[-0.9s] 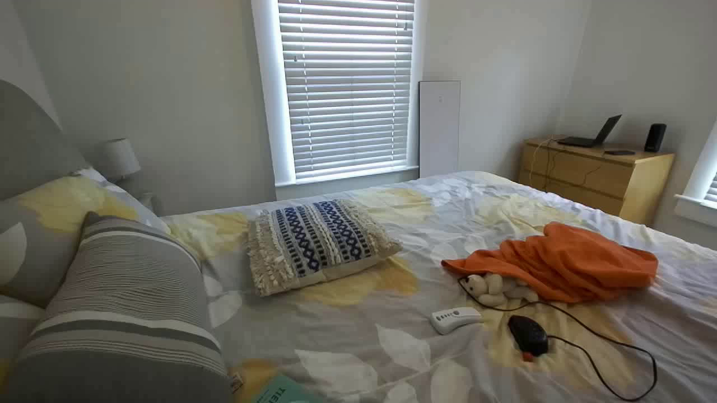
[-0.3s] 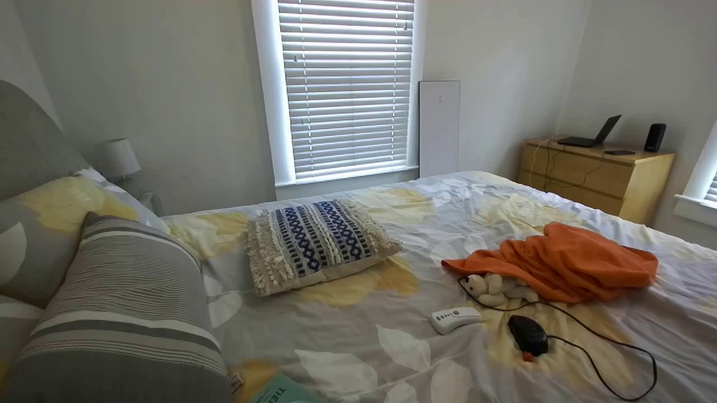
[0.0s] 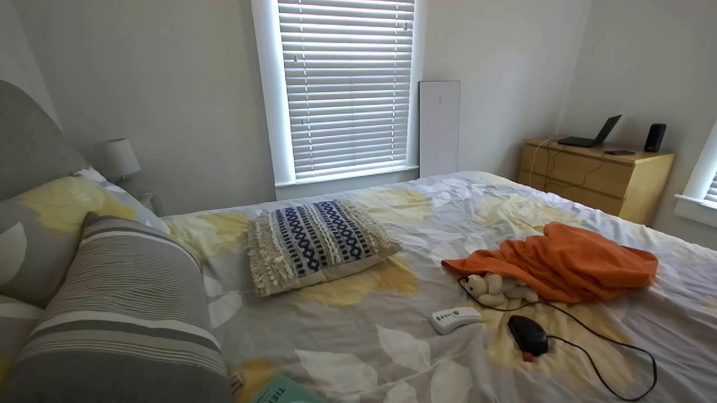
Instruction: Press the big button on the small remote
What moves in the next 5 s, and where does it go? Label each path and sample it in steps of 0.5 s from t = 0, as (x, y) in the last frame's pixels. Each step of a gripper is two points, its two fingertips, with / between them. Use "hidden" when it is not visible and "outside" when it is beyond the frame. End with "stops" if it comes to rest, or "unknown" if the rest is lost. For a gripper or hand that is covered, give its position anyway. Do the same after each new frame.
gripper: outside (692, 249)/(662, 262) (601, 272)/(569, 285) (534, 274)/(509, 288) (517, 272)/(497, 290) (517, 271)/(497, 289) (497, 275)/(479, 292) (484, 294)/(477, 299) (471, 302)/(471, 302) (462, 304)/(462, 304) (457, 308)/(457, 308)

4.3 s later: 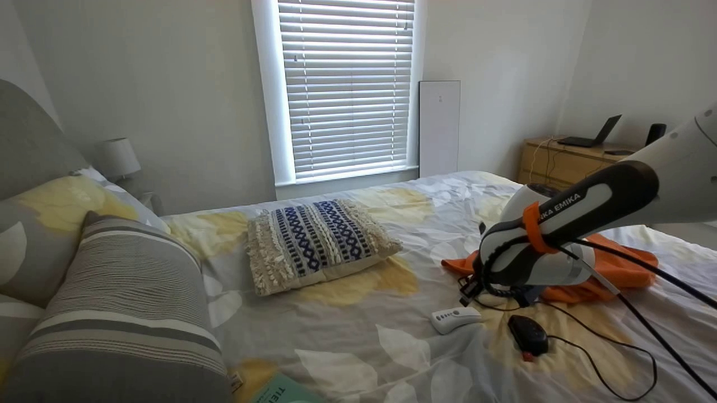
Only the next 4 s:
gripper: (464, 303)/(464, 303) (459, 306)/(459, 306) (455, 308)/(455, 308) (454, 310)/(453, 310) (453, 314)/(453, 314) (456, 295)/(455, 295) (463, 293)/(463, 293) (504, 297)/(491, 303) (567, 268)/(530, 278)

